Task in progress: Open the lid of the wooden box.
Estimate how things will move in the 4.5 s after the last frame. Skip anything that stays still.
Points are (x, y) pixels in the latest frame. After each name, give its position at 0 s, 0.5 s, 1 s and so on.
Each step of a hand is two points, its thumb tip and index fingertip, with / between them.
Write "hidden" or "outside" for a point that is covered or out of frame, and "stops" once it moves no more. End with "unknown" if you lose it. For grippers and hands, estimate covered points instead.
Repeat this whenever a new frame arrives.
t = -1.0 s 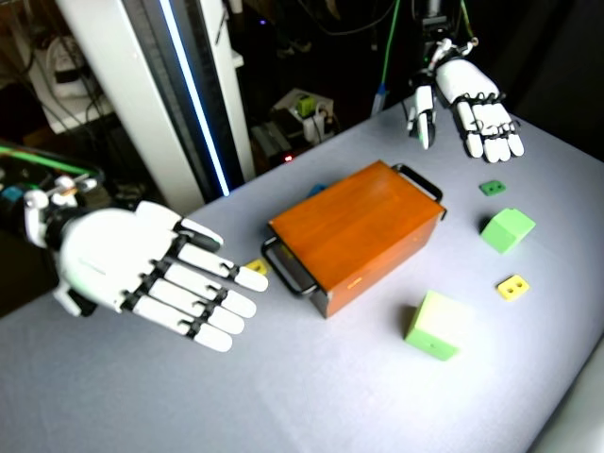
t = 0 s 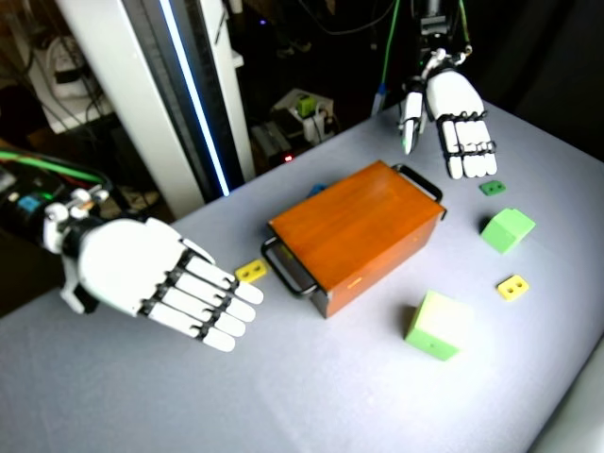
wooden box with hinged lid: (356, 236) (356, 236) (356, 236) (356, 236) (356, 236) (357, 235) (360, 230) (380, 248) (403, 272) (417, 287)
left white robot hand: (213, 265)/(261, 298) (219, 268)/(264, 299) (231, 270)/(274, 295) (247, 268)/(284, 293) (262, 266)/(288, 298) (286, 277)/(289, 297) (294, 272)/(288, 289) (288, 275)/(301, 289) (280, 282)/(318, 292) (276, 286)/(327, 293)
right white robot hand: (407, 152)/(456, 176) (399, 156)/(443, 184) (393, 158)/(434, 188) (386, 161)/(426, 191) (381, 163)/(420, 192) (381, 163)/(418, 191) (382, 155)/(421, 185) (400, 157)/(443, 180) (423, 161)/(469, 176) (436, 164)/(485, 174)

